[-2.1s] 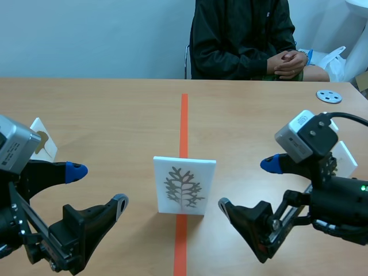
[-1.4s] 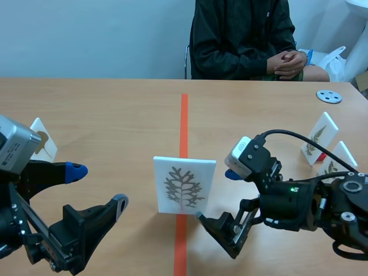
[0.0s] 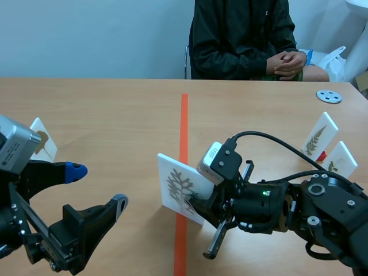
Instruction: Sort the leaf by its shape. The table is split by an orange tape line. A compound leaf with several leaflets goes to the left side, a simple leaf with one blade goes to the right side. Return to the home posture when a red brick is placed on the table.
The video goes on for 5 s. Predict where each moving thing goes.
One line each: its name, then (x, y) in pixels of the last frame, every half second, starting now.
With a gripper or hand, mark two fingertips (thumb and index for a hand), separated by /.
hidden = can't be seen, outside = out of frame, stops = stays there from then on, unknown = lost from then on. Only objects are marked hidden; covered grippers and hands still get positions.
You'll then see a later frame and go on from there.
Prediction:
large white card with branched leaf: (185, 190) (227, 154) (270, 131) (310, 145) (327, 161) (331, 166) stops
hand on the left: (289, 53)/(297, 61) (289, 53)/(297, 61) (289, 52)/(297, 60) (289, 51)/(296, 59) (286, 50)/(291, 56) (294, 52)/(299, 57) (296, 53)/(301, 58) (294, 52)/(299, 57) (284, 46)/(292, 53) (274, 40)/(284, 48) (262, 35)/(274, 41)
hand on the right: (283, 58)/(274, 68) (283, 57)/(274, 68) (283, 57)/(274, 67) (283, 56)/(276, 66) (299, 49)/(300, 54) outside outside outside outside (286, 32)/(280, 38) (290, 39)/(288, 46)
robot's right gripper: (188, 200)/(190, 198) (203, 155)/(205, 153) (263, 144)/(265, 143) (309, 156)/(312, 156) (322, 173)/(325, 173) (324, 174)/(328, 173) (316, 170)/(336, 170) (340, 129)/outside (319, 106)/outside (246, 149)/(292, 133) (206, 177)/(254, 157)

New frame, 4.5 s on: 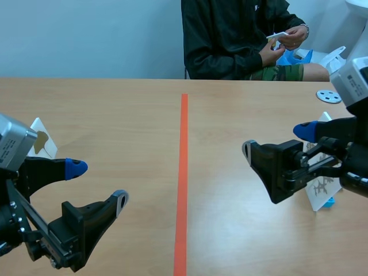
small white card with round leaf: (277, 36) (272, 31) (248, 35) (203, 103) (183, 195) stops
hand on the left: (274, 40)/(284, 48) (262, 35)/(274, 41) (239, 43)/(249, 47) (198, 106)/(200, 118) (196, 181)/(169, 185) outside outside outside outside outside (289, 47)/(298, 56)
hand on the right: (286, 32)/(280, 38) (290, 39)/(288, 46) (291, 57)/(301, 63) (292, 62)/(304, 69) (295, 65)/(310, 72) (293, 27)/(303, 29) outside outside outside outside (300, 40)/(287, 46)
robot's left gripper: (83, 168)/(118, 190) (83, 168)/(118, 190) (83, 168)/(118, 190) (83, 168)/(118, 190) (83, 168)/(118, 190) (83, 168)/(118, 190) (83, 168)/(118, 190) (94, 170)/(128, 196) (110, 167)/(139, 192) (136, 176)/(160, 205) (165, 171)/(187, 201)
robot's right gripper: (246, 149)/(292, 133) (206, 177)/(254, 157) (210, 178)/(257, 156) (222, 183)/(266, 155) (221, 181)/(266, 154) (221, 181)/(266, 154) (221, 181)/(266, 154) (221, 181)/(266, 154) (222, 180)/(267, 153) (238, 170)/(283, 145) (240, 168)/(286, 144)

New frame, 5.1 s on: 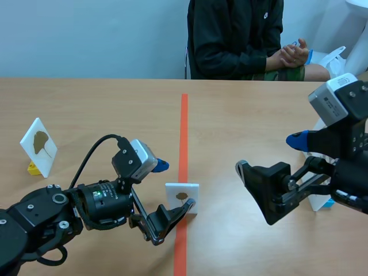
small white card with round leaf: (182, 198) (182, 198) (182, 198) (182, 197) (176, 194) (111, 175) (40, 158) (32, 171) (28, 178) stops
hand on the right: (300, 40)/(287, 46) (298, 42)/(287, 47) (297, 44)/(286, 49) (297, 44)/(286, 49) (297, 44)/(286, 49) (297, 45)/(286, 49) (297, 45)/(286, 49) (296, 43)/(287, 50) (317, 28)/(319, 30) outside outside
robot's left gripper: (166, 168)/(188, 197) (167, 175)/(189, 204) (176, 179)/(198, 206) (181, 191)/(187, 198) (178, 192)/(178, 192) (128, 162)/(129, 162) (37, 152)/(37, 152) (32, 171)/(32, 171) (25, 177)/(26, 177) (20, 177)/(30, 175) (5, 158)/(38, 154)
robot's right gripper: (240, 168)/(286, 144) (244, 166)/(289, 142) (253, 162)/(299, 138) (253, 161)/(299, 138) (253, 161)/(299, 138) (252, 155)/(299, 132) stops

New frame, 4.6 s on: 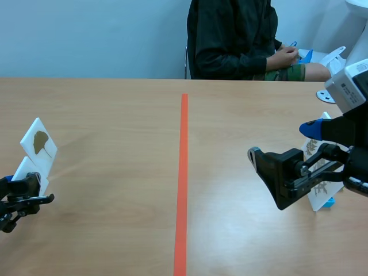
white card with fern leaf: hidden hidden hidden hidden hidden (302, 30) (255, 76) (208, 121) (181, 156) (183, 173) (184, 180)
hand on the left: (294, 48)/(298, 53) (296, 49)/(299, 55) (296, 50)/(299, 55) (296, 50)/(300, 55) (296, 47)/(300, 52) (288, 43)/(294, 47) (252, 80)/(244, 87) (215, 117)/(194, 128) (206, 123)/(183, 137) (235, 81)/(231, 101) (257, 60)/(260, 78)
hand on the right: outside outside outside outside outside (316, 19)/(321, 25) (308, 33)/(310, 42) (300, 47)/(299, 60) (295, 56)/(292, 71) (295, 58)/(291, 72) (292, 56)/(286, 70)
robot's left gripper: (18, 177)/(31, 175) outside/(36, 143) (23, 107)/(76, 120) (79, 140)/(124, 166) (82, 139)/(129, 162) stops

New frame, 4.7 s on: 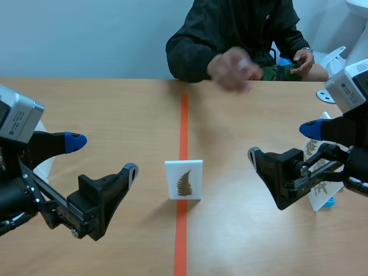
white card with fern leaf: (184, 180) (184, 180) (184, 180) (184, 180) (184, 180) (184, 181) (181, 182) (181, 178) (204, 153) (251, 154) (268, 165)
hand on the left: (247, 64)/(250, 86) (264, 56)/(267, 73) (281, 48)/(284, 59) (284, 47)/(287, 56) stops
hand on the right: (295, 59)/(291, 72) (291, 54)/(283, 69) (286, 50)/(274, 66) stops
robot's right gripper: (252, 155)/(299, 132) (252, 156)/(299, 133) (224, 160)/(268, 133) (186, 177)/(224, 147) (157, 203)/(191, 172) (162, 198)/(185, 177) (172, 200)/(187, 187) (178, 194)/(180, 192) (204, 159)/(206, 157) (245, 166)/(247, 166) (261, 175)/(263, 175)

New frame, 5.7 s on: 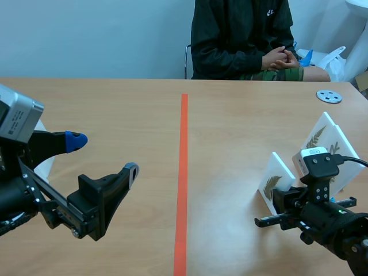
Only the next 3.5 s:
white card with fern leaf: (277, 184) (283, 184) (290, 185) stops
red and green brick stack: hidden hidden hidden hidden (295, 43) (296, 47) (289, 45) (218, 100)
hand on the left: (284, 47)/(287, 56) (285, 47)/(288, 55) (285, 47)/(289, 54) (284, 47)/(290, 53) (284, 48)/(291, 52) (288, 49)/(293, 51) (280, 43)/(286, 47) (218, 88)/(208, 108)
hand on the right: (285, 51)/(271, 65) outside outside outside (293, 40)/(306, 45) (295, 46)/(306, 50) (288, 39)/(302, 47) (279, 55)/(291, 60)
robot's right gripper: (273, 192)/(275, 191) (289, 189)/(292, 189) (288, 191)/(292, 191) (281, 191)/(299, 189) (279, 164)/(298, 161) (283, 109)/(305, 105) (241, 163)/(287, 143) (246, 173)/(290, 151)

